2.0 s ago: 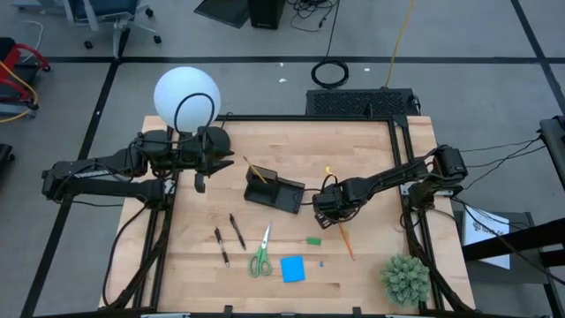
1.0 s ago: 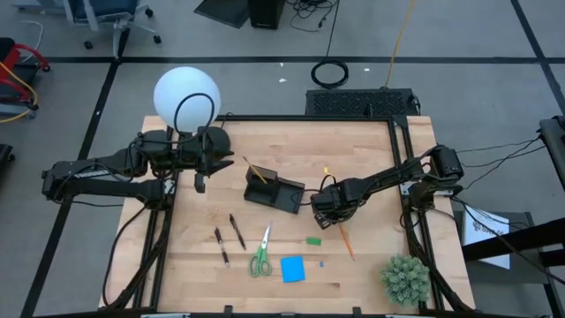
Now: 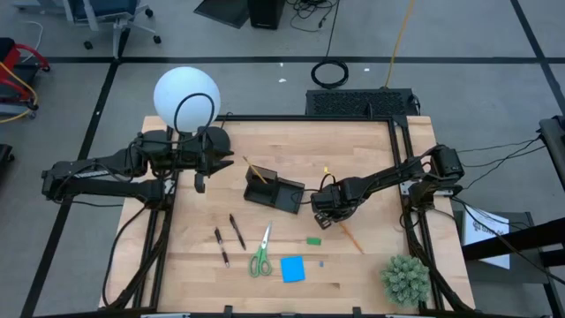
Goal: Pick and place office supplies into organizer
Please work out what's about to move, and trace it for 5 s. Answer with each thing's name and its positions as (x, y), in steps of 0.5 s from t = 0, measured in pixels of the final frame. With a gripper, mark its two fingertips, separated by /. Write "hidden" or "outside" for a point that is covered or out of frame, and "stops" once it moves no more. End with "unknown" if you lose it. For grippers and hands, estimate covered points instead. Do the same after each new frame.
orange pencil: (349, 234) (350, 234) (348, 233) (338, 231) (327, 229) (314, 223) (292, 202) (269, 182) (267, 168) (268, 163) (267, 172)
robot's right gripper: (334, 215)/(335, 215) (334, 215)/(334, 215) (331, 211)/(332, 211) (327, 209)/(327, 209) (314, 211)/(314, 211) (294, 212)/(294, 212) (273, 195)/(273, 194) (266, 170)/(266, 170) (267, 154)/(267, 154) (267, 152)/(267, 152) (264, 160)/(264, 160)

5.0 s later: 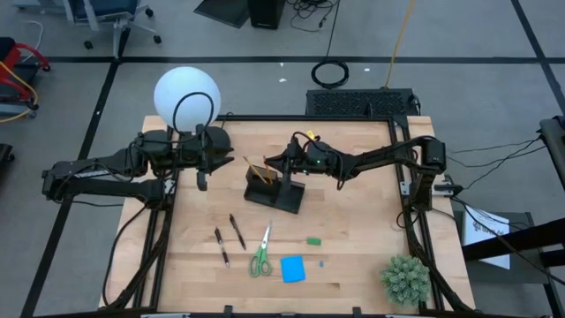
robot's left gripper: (233, 150)/(233, 158) (233, 150)/(233, 158) (233, 150)/(233, 158) (233, 154)/(233, 163) (232, 173)/(230, 183) (230, 191)/(227, 200) (231, 192)/(229, 201) (232, 174)/(231, 183) (230, 171)/(230, 180) (228, 176)/(227, 185) (226, 175)/(224, 184)
robot's right gripper: (264, 160)/(264, 160) (264, 161)/(265, 158) (263, 164)/(265, 158) (261, 173)/(263, 166) (261, 191)/(261, 183) (263, 216)/(262, 207) (267, 210)/(267, 202) (269, 206)/(268, 197) (270, 214)/(268, 205) (260, 230)/(258, 221) (265, 244)/(262, 236)

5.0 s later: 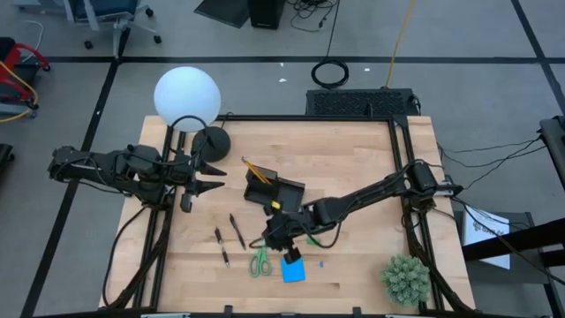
green-handled scissors: (262, 253) (262, 253) (262, 253) (262, 253) (262, 253) (262, 253) (262, 253) (265, 252) (264, 250) (261, 246) (255, 238)
robot's right gripper: (265, 244)/(262, 236) (271, 246)/(268, 238) (272, 251)/(269, 244) (272, 265)/(267, 259) (270, 271)/(265, 265) (268, 274)/(263, 268) (270, 277)/(264, 271) (268, 271)/(265, 268) (264, 268)/(264, 267) (262, 264)/(262, 264) (259, 258)/(259, 257)

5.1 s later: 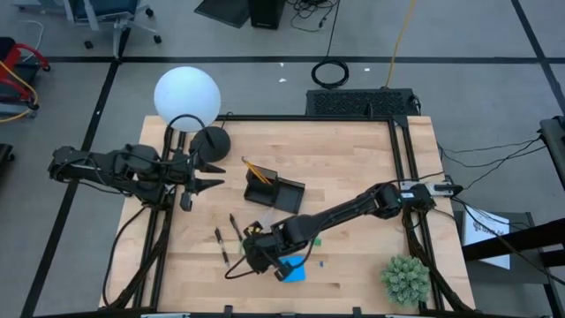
green-handled scissors: (254, 237) (242, 230) (230, 222) (226, 210) (248, 191) (262, 175) (265, 178) (267, 173) stops
robot's left gripper: (225, 172)/(224, 181) (216, 169)/(215, 178) (210, 168)/(209, 177) stops
robot's right gripper: (258, 257)/(257, 257) (242, 249)/(241, 249) (224, 241)/(223, 240) (213, 228)/(212, 227) (250, 199)/(250, 199) (262, 182)/(262, 181) (264, 183)/(264, 183) (265, 179)/(265, 178) (262, 175)/(262, 174) stops

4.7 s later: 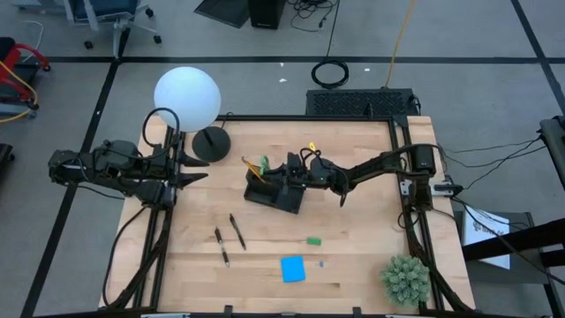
robot's left gripper: (210, 166)/(209, 175) (210, 166)/(209, 175) (210, 166)/(209, 175) (210, 166)/(209, 175) (210, 166)/(209, 175) (210, 166)/(209, 175) (212, 169)/(211, 178) (213, 169)/(212, 179) (213, 169)/(212, 179) (223, 187)/(220, 196) (225, 208)/(221, 216)
robot's right gripper: (260, 174)/(260, 173) (260, 173)/(261, 170) (260, 175)/(261, 169) (260, 176)/(261, 168) (260, 176)/(261, 168) (260, 183)/(260, 175) (247, 203)/(247, 193) (247, 219)/(247, 208) (248, 218)/(248, 207) (252, 217)/(252, 206) (264, 212)/(264, 201)

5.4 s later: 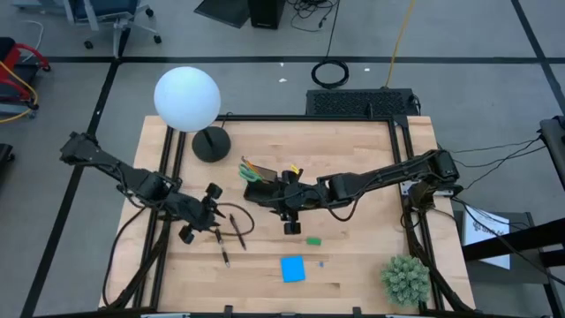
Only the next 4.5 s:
robot's left gripper: (224, 218)/(219, 225) (222, 231)/(217, 236) (222, 240)/(216, 245) (224, 243)/(217, 249) (228, 245)/(217, 254) (227, 249)/(217, 255) (229, 251)/(221, 256) (230, 252)/(222, 256) stops

